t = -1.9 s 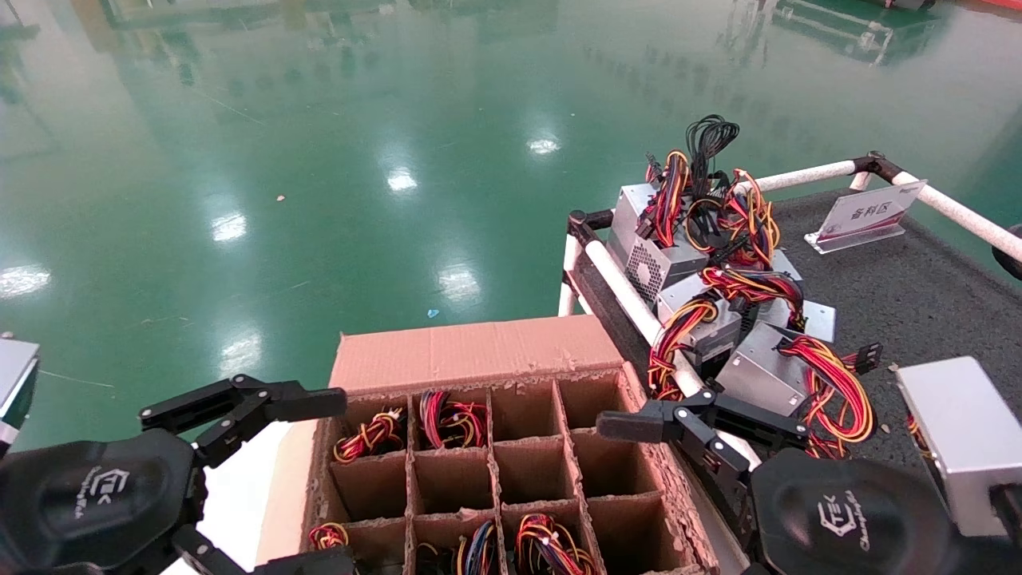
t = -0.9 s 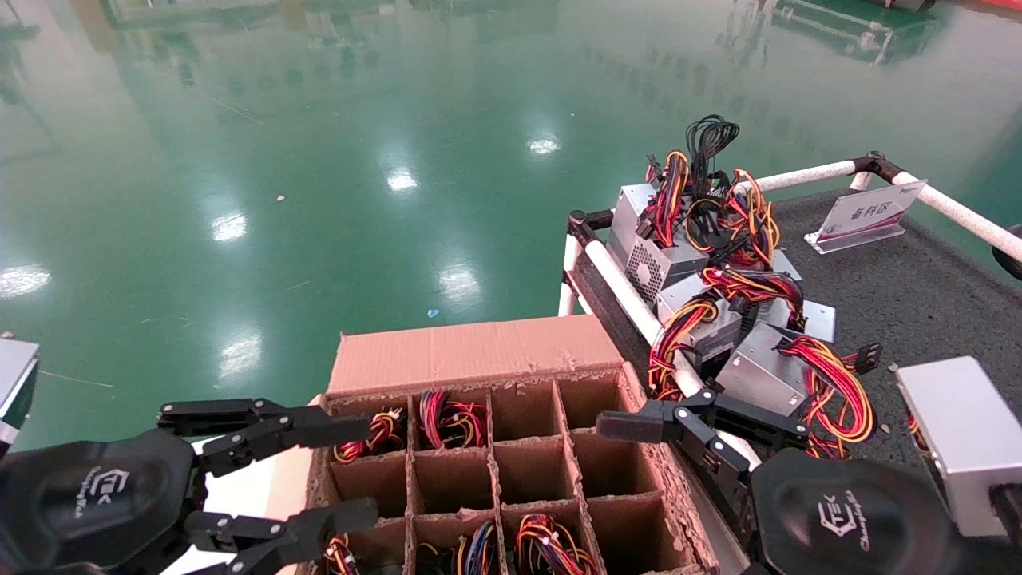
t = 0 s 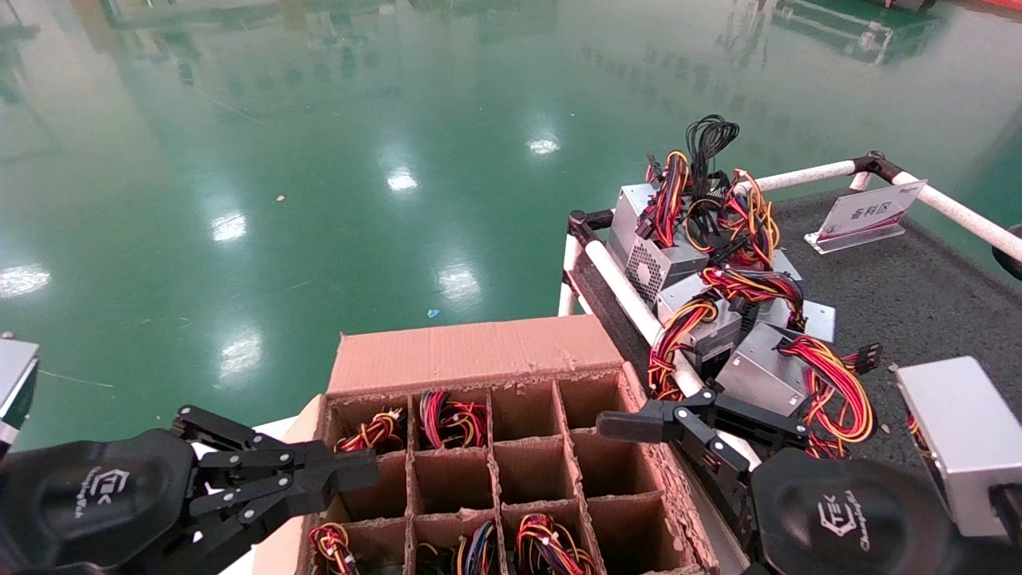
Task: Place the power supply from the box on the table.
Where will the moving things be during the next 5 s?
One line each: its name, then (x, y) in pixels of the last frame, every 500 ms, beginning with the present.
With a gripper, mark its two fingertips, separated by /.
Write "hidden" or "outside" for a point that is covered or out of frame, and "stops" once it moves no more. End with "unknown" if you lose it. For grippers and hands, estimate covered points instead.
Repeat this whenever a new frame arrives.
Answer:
grey power supply with coloured cables: (548, 556) (548, 556) (548, 556) (548, 556) (548, 556) (548, 556) (548, 556) (540, 476) (585, 240) (652, 55) (698, 105)
left gripper: (375, 462)/(377, 473) (374, 449)/(377, 486) (363, 424)/(370, 520) (354, 409)/(363, 543) (345, 402)/(355, 558) stops
right gripper: (599, 423)/(604, 573) (588, 438)/(594, 573) (589, 481)/(594, 573) (581, 497)/(586, 573) (567, 494)/(571, 573) (549, 500)/(556, 572) (540, 529)/(541, 553) (537, 346)/(539, 363) outside outside outside

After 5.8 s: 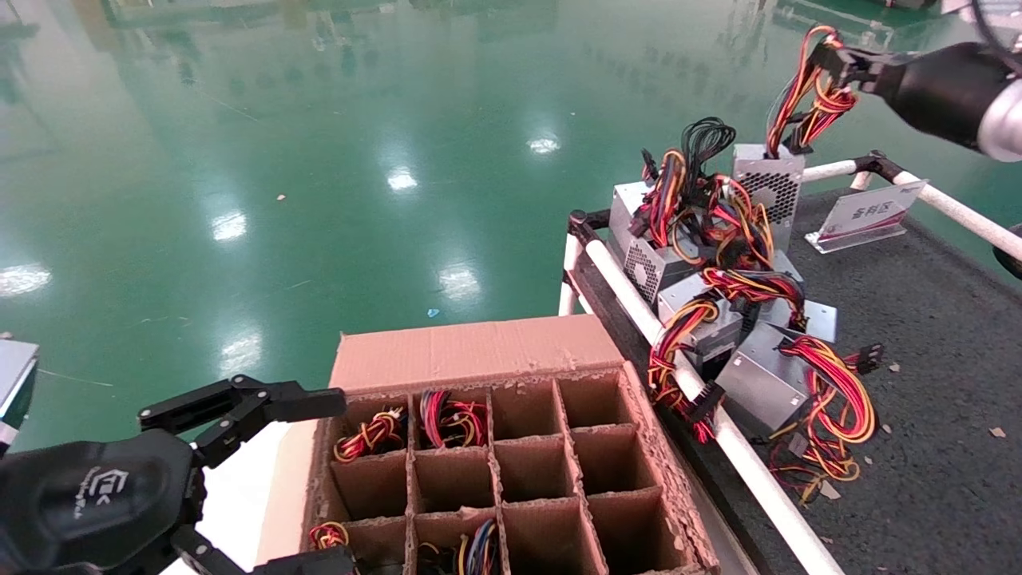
grey power supply with coloured cables: (771, 185) (775, 213) (786, 238) (793, 249) (798, 250) stops
right gripper: (826, 54)/(814, 57) (807, 101)/(797, 107) (790, 147)/(781, 153) (783, 164)/(773, 171) (817, 108)/(779, 115) (821, 83)/(761, 94) (790, 102)/(722, 121) (722, 163)/(666, 208) (644, 291)/(612, 398) (588, 465)/(594, 573) (595, 440)/(600, 573)

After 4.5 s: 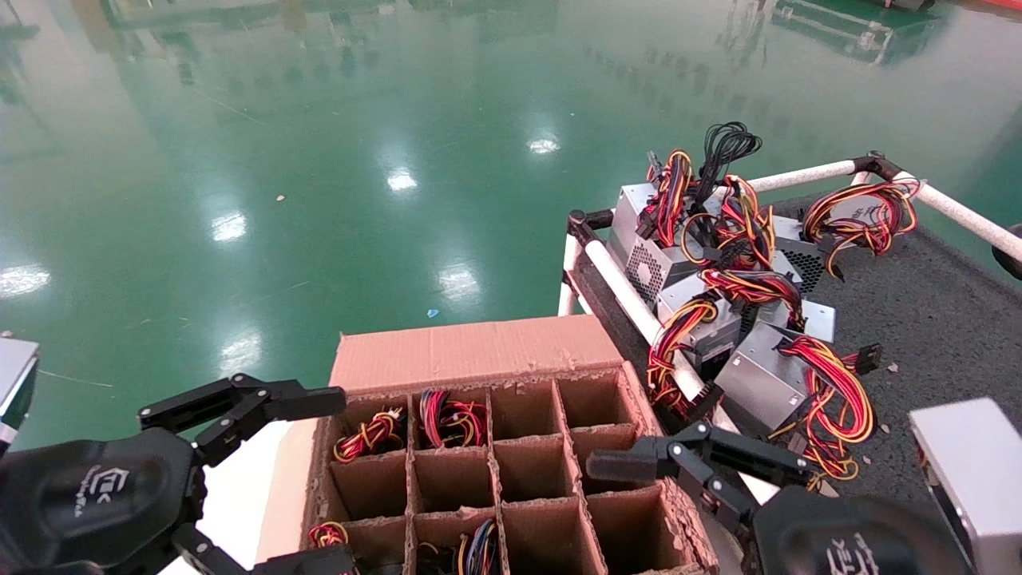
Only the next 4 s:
right gripper: (588, 465)/(594, 573) (595, 440)/(600, 573) (598, 428)/(603, 573) stops

